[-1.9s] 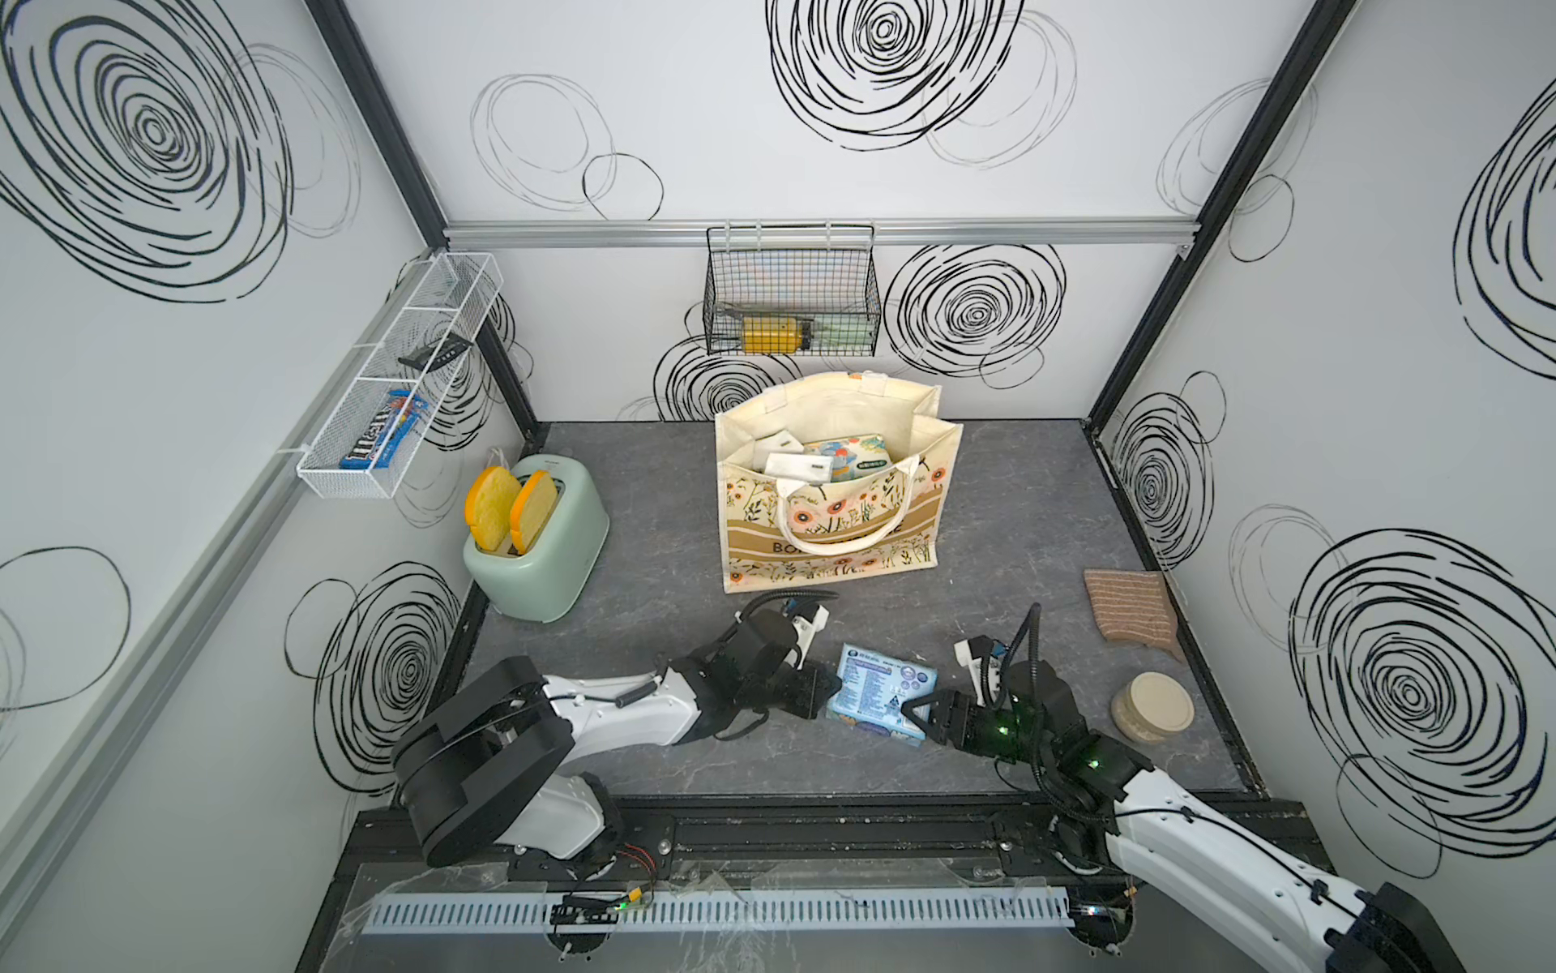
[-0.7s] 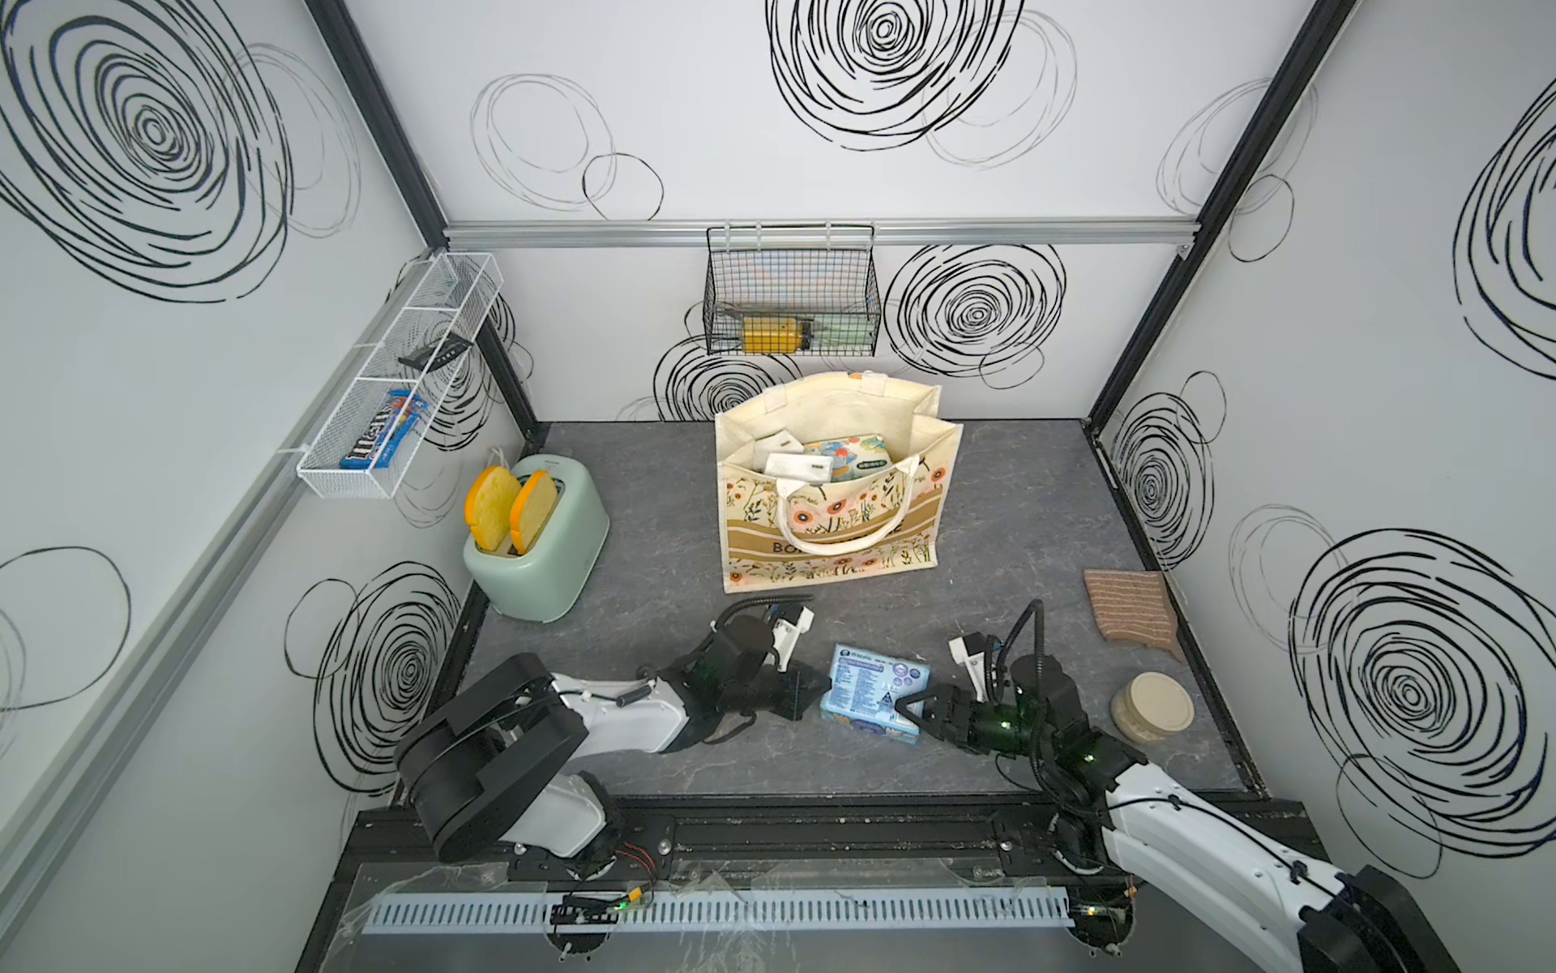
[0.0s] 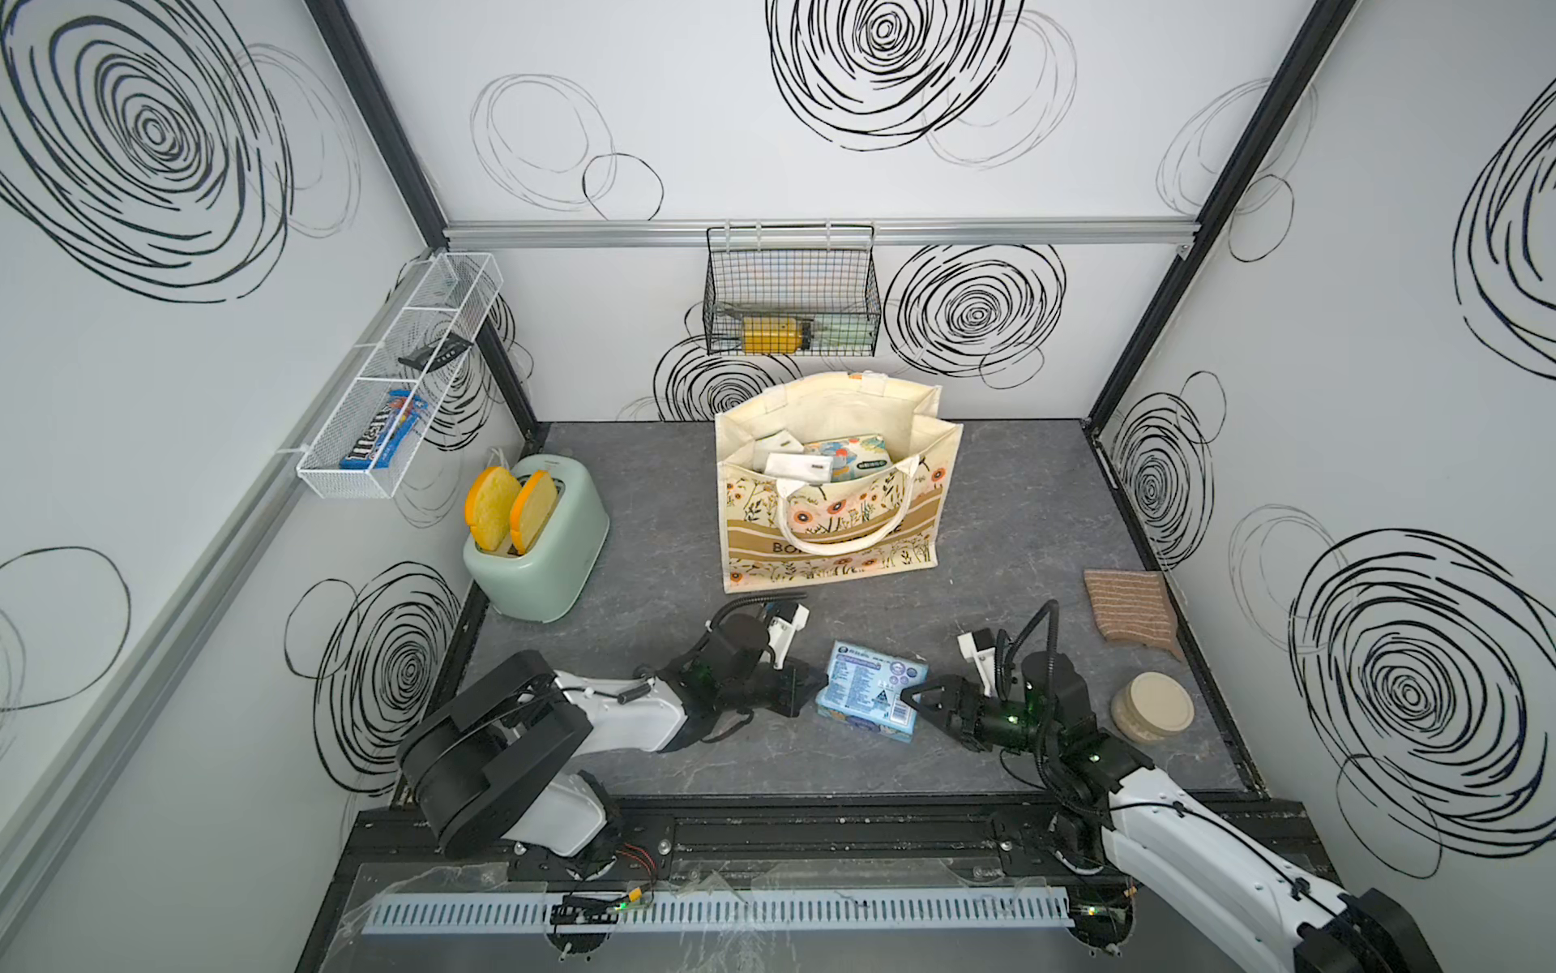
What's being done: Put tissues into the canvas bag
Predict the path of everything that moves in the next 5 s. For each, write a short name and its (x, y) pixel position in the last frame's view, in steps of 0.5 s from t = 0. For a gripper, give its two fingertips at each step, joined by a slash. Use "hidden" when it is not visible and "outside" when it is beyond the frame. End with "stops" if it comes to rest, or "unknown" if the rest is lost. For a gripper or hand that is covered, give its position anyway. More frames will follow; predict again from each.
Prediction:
robot's left gripper: (825, 680)/(826, 680) (824, 680)/(825, 680) (802, 686)/(838, 696) (795, 699)/(826, 701) (819, 712)/(839, 701) (822, 717)/(842, 699) (810, 698)/(835, 689) (826, 688)/(852, 681) (819, 706)/(847, 698) stops

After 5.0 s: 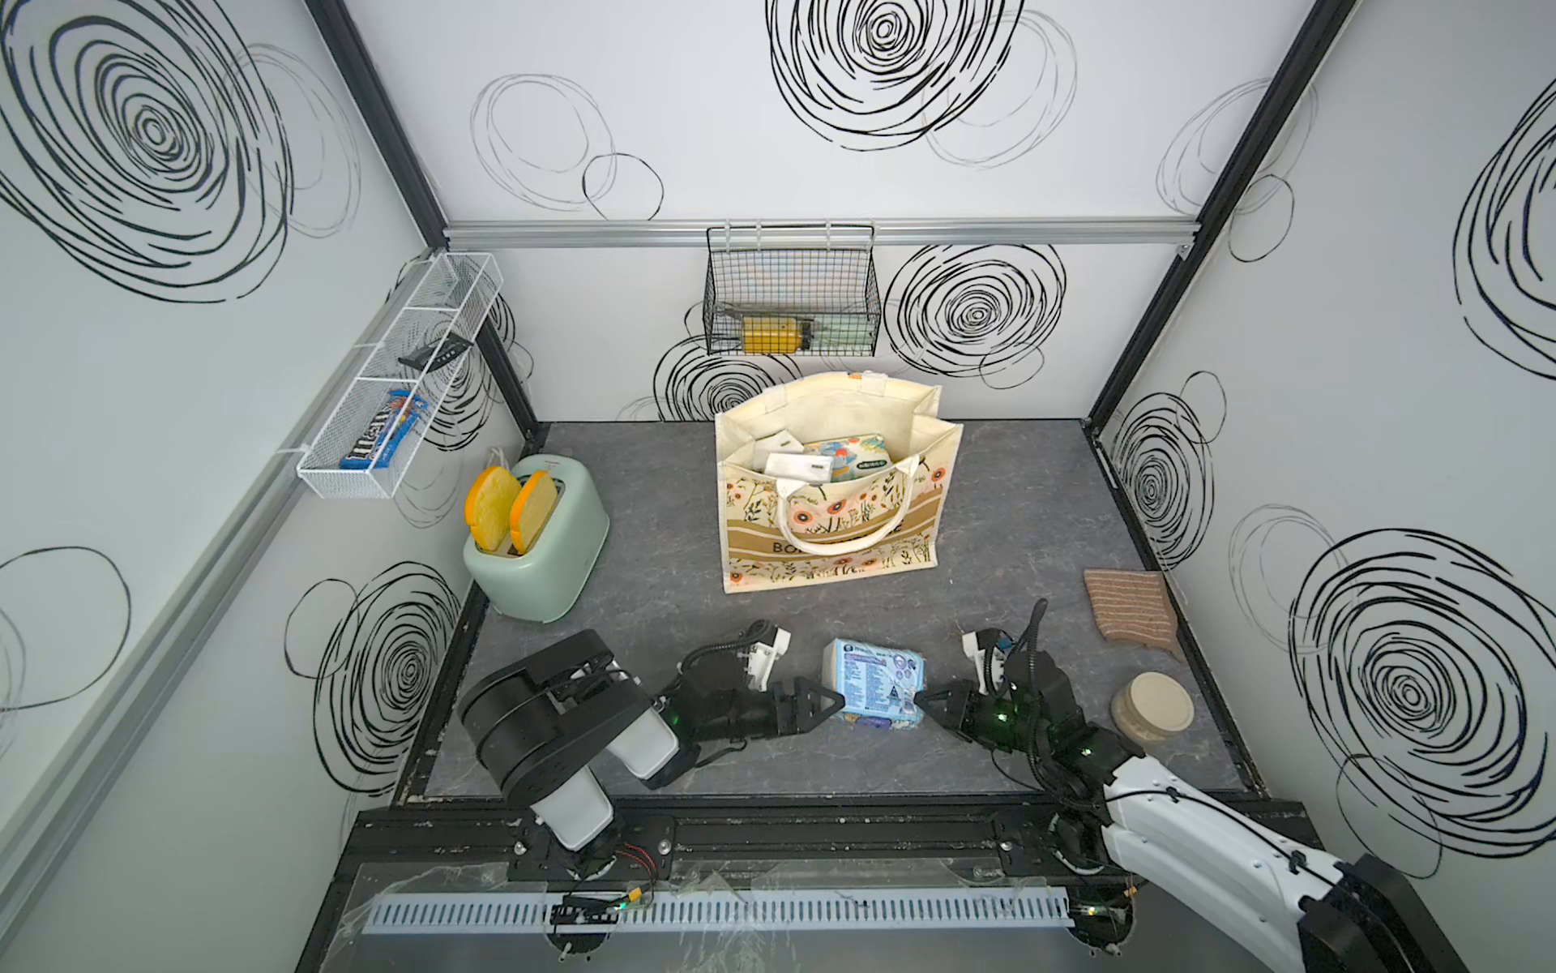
blue tissue pack: (873, 684) (873, 684) (873, 682) (867, 668) (842, 584) (830, 483) (833, 424) (850, 429) (863, 445) (868, 467) (867, 473)
robot's left gripper: (814, 711)/(844, 705) (829, 700)/(861, 692) (849, 695)/(863, 691) (841, 683)/(853, 682) (815, 595)/(827, 597) (775, 466)/(789, 464) (811, 441)/(825, 437) (830, 439)/(845, 436) (827, 437)/(860, 431) (798, 431)/(845, 421) (799, 418)/(841, 408)
robot's right gripper: (918, 700)/(920, 702) (917, 700)/(920, 702) (915, 698)/(918, 700) (917, 676)/(940, 685) (937, 673)/(960, 680) (926, 678)/(944, 679) stops

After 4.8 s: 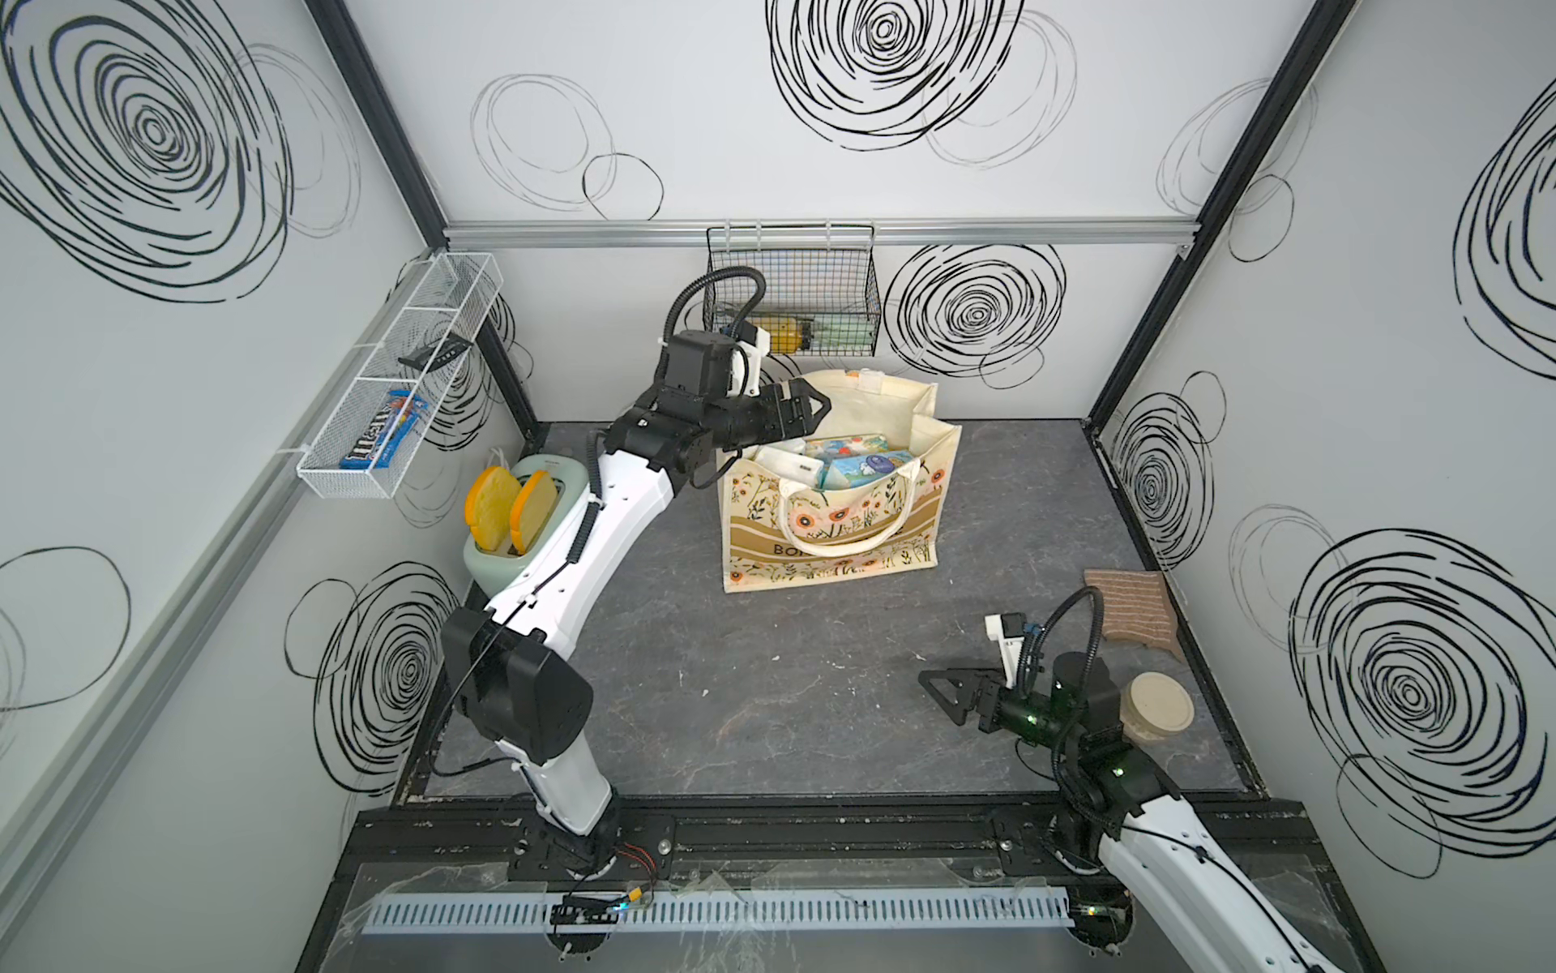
robot's left gripper: (783, 417)/(832, 406) (844, 437)/(885, 430) (860, 432)/(901, 424) (681, 396)/(711, 375) (657, 480)/(691, 460) (655, 495)/(686, 474) (659, 489)/(688, 470) (663, 489)/(689, 468) (664, 489)/(689, 468) (662, 492)/(687, 472) (618, 488)/(650, 478)
robot's right gripper: (920, 678)/(946, 676) (919, 679)/(946, 677) (927, 647)/(957, 650) (925, 487)/(966, 490) (946, 419)/(970, 418) (943, 429)/(956, 429) (954, 437)/(958, 437) (951, 454)/(955, 454) (959, 455)/(962, 455) (957, 446)/(984, 447) (1033, 467)/(1089, 460)

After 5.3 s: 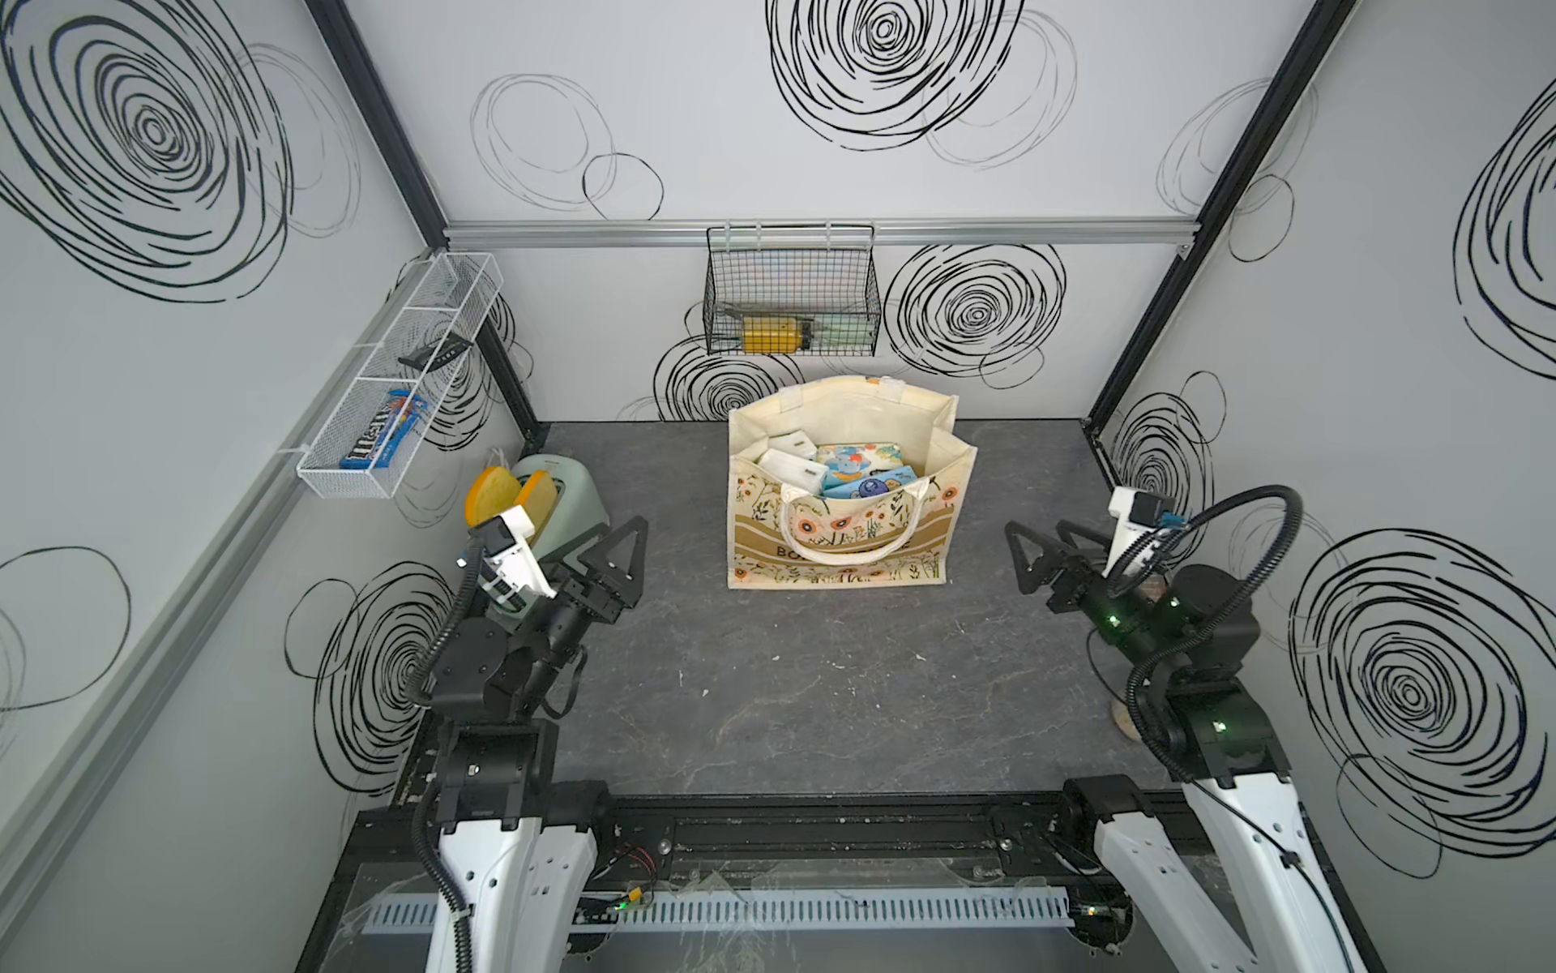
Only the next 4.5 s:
robot's left gripper: (605, 526)/(642, 519) (630, 579)/(653, 553) (615, 556)/(664, 538) (620, 574)/(685, 579) (616, 560)/(682, 563) (603, 562)/(667, 563) (616, 572)/(676, 579) (608, 542)/(667, 545) stops
robot's right gripper: (1008, 524)/(1058, 525) (1021, 548)/(1076, 569) (1061, 551)/(1120, 584) (1038, 571)/(1102, 585) (1020, 556)/(1087, 558) (1010, 556)/(1076, 556) (993, 571)/(1056, 568) (1000, 541)/(1059, 543) (991, 554)/(1049, 554) (1003, 549)/(1062, 554)

